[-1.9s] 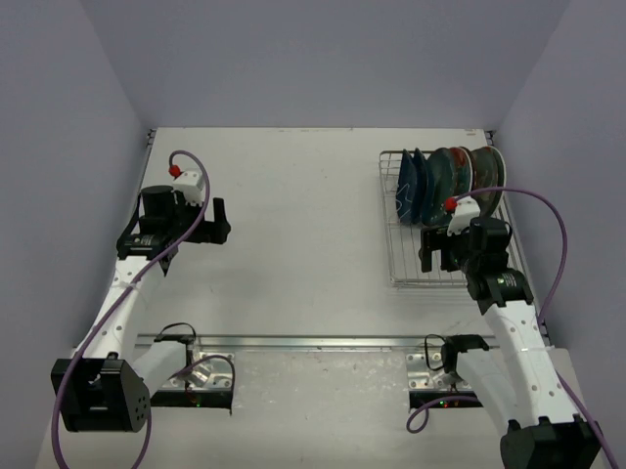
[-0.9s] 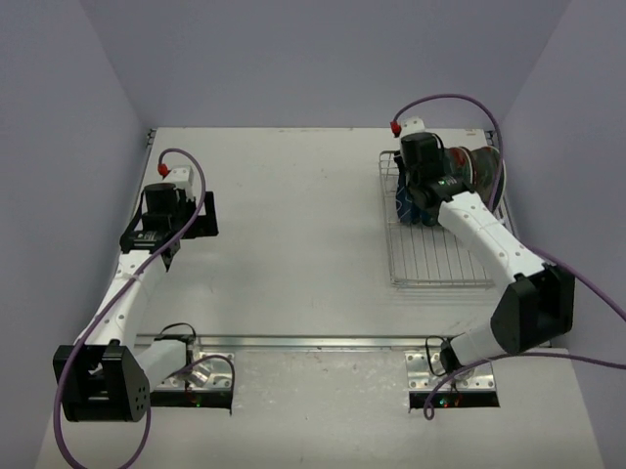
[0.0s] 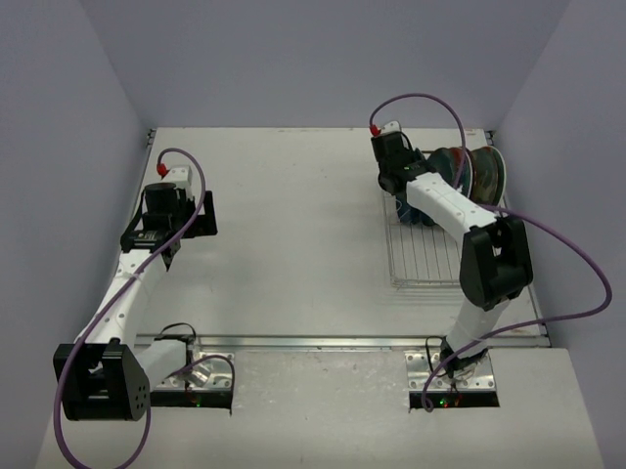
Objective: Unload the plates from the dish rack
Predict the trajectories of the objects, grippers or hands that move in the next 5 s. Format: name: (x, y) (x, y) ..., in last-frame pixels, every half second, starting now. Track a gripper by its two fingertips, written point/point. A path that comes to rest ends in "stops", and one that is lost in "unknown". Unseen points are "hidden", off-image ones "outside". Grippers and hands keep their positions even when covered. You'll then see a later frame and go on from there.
small dark blue leaf-shaped plate: (407, 188) (407, 188) (405, 185) (406, 184) (413, 170) (422, 135) hidden (351, 194) (334, 202) (320, 205) (303, 205)
robot's left gripper: (177, 221)/(213, 221) (178, 223)/(213, 223) (178, 224)/(213, 224) (178, 223)/(213, 222) (176, 222)/(211, 222) (176, 222)/(211, 222) (189, 207)/(224, 211) (228, 206)/(252, 206) (277, 224)/(292, 222) (292, 228)/(300, 224) (297, 223)/(298, 223)
robot's right gripper: (412, 176)/(418, 174) (421, 177)/(423, 176) (415, 172)/(416, 172) (416, 171)/(416, 170) (426, 161)/(427, 161) (425, 123)/(425, 123) (407, 128)/(408, 127) (383, 165)/(384, 165) (357, 186)/(358, 186) (342, 191)/(343, 190) (335, 195)/(335, 195)

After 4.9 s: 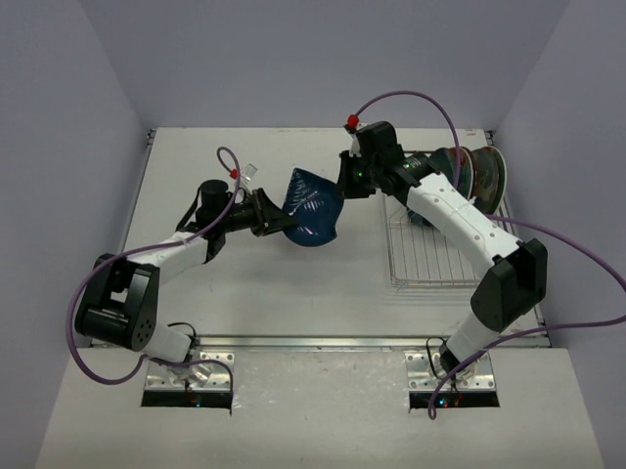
small dark blue leaf-shaped plate: (312, 208) (279, 197) (242, 177) (209, 161) (207, 167) stops
large dark blue leaf-shaped plate: (420, 188) (420, 188) (420, 188) (420, 188) (420, 188) (420, 188) (420, 188) (420, 188) (420, 188) (419, 169) (388, 168)
robot's left gripper: (298, 224)/(299, 223) (259, 209)/(260, 208) (200, 175)/(201, 174) (193, 169)/(194, 168) (189, 177)/(194, 171) (164, 157)/(176, 149) (154, 134)/(183, 136) (162, 163)/(189, 163) (164, 164)/(197, 164) (167, 167)/(201, 166) (211, 184)/(236, 183)
robot's right gripper: (334, 194)/(335, 194) (316, 193)/(347, 192) (330, 189)/(361, 187) (344, 189)/(373, 186) (347, 189)/(376, 188) (380, 173)/(413, 169) (419, 173)/(441, 166) (426, 180)/(435, 176) (431, 174)/(431, 174) (438, 159)/(438, 159) (420, 151)/(421, 151)

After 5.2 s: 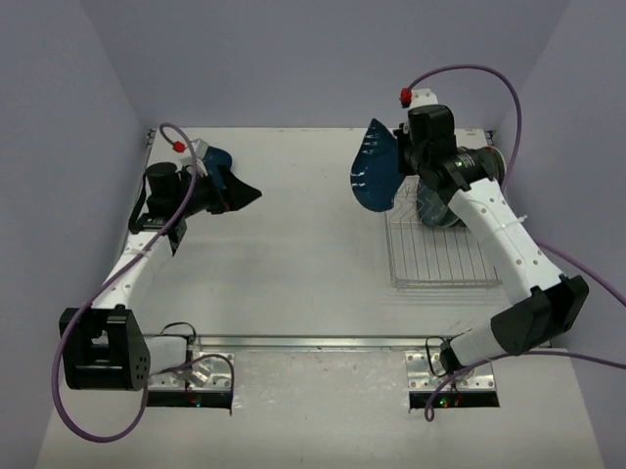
large dark blue leaf-shaped plate: (378, 168) (335, 188) (322, 200) (319, 199) (237, 166) (202, 149) (201, 160) (202, 164) stops
robot's left gripper: (241, 194)/(260, 194) (280, 212)/(295, 212) (296, 217)/(305, 217) (299, 213)/(299, 213) (226, 183)/(226, 182) (188, 163)/(189, 163) (188, 173)/(188, 172) (185, 175)/(188, 171) (167, 166)/(181, 156) (171, 129)/(201, 133) (201, 163)/(228, 169)
robot's right gripper: (404, 157)/(404, 157) (362, 178)/(362, 178) (345, 189)/(346, 189) (339, 188)/(342, 188) (330, 182)/(363, 180) (334, 186)/(366, 183) (334, 187)/(366, 183) (334, 188)/(366, 183) (342, 183)/(375, 178) (424, 163)/(452, 161) (452, 172)/(471, 170)

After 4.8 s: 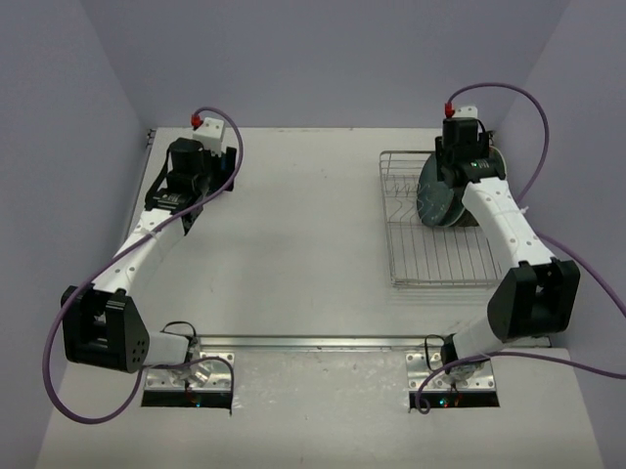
round dark teal plate: (438, 188) (438, 188) (439, 189) (432, 177) (404, 166) (356, 189) (325, 198) (298, 175) (291, 169) stops
robot's left gripper: (201, 162)/(228, 169) (200, 163)/(228, 169) (206, 165)/(235, 171) (211, 162)/(245, 169) (268, 170)/(287, 179) (308, 201)/(311, 203) (302, 203)/(302, 203) (278, 178)/(278, 177) (274, 172)/(281, 168) (265, 177)/(279, 172) (260, 177)/(277, 174)
robot's right gripper: (454, 169)/(477, 168) (445, 178)/(460, 177) (451, 180)/(452, 180) (467, 171)/(468, 171) (412, 162)/(413, 162) (354, 190)/(354, 190) (347, 183)/(370, 180) (385, 179)/(413, 182) (394, 184)/(424, 185) (405, 184)/(439, 186) (419, 178)/(455, 181)

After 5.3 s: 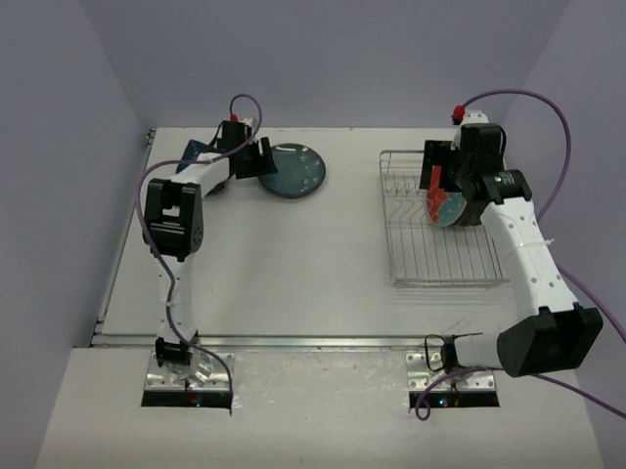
red plate with teal flower: (449, 187) (449, 187) (449, 187) (449, 187) (447, 185) (444, 185) (444, 180) (443, 163) (376, 168) (340, 191) (305, 179)
robot's left gripper: (261, 172)/(278, 170) (254, 118)/(278, 124) (254, 142)/(278, 148) (254, 142)/(278, 148) (255, 143)/(279, 149) (257, 147)/(282, 153) (253, 146)/(285, 152) (255, 143)/(286, 149) (301, 177)/(316, 184) (325, 197)/(326, 198) (297, 187)/(298, 186)
robot's right gripper: (426, 176)/(464, 178) (440, 183)/(475, 183) (439, 184)/(472, 184) (440, 185)/(471, 184) (450, 175)/(464, 174) (456, 174)/(456, 174) (459, 176)/(459, 176) (467, 154)/(468, 154) (403, 159)/(404, 159) (365, 178)/(366, 178) (368, 170)/(395, 171)

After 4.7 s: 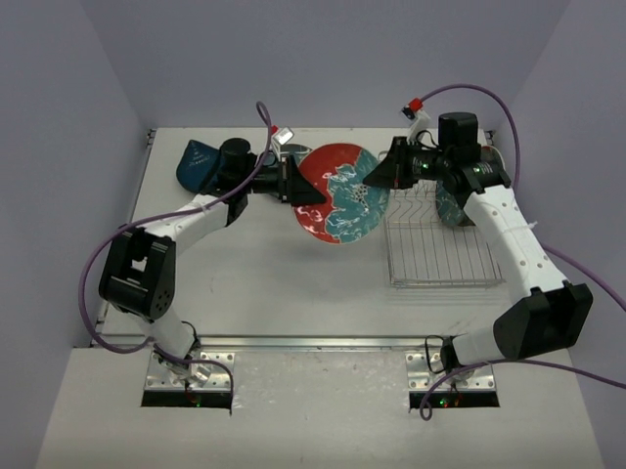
red plate with teal flower: (340, 193) (275, 166) (276, 165) (277, 165) (284, 165) (288, 166) (288, 168) stops
robot's left gripper: (325, 200)/(326, 200) (267, 174)/(268, 173) (265, 172)/(266, 170) (261, 170)/(270, 164) (264, 172)/(281, 167) (261, 172)/(286, 169) (251, 174)/(278, 173) (259, 173)/(285, 173) (245, 167)/(274, 168) (220, 137)/(255, 141) (223, 151)/(257, 154)
robot's right gripper: (366, 179)/(367, 179) (377, 174)/(406, 175) (382, 178)/(412, 179) (384, 181)/(414, 181) (386, 184)/(416, 183) (386, 184)/(418, 183) (387, 183)/(419, 183) (388, 183)/(419, 182) (419, 177)/(451, 175) (452, 175)/(479, 174) (468, 181)/(470, 181)

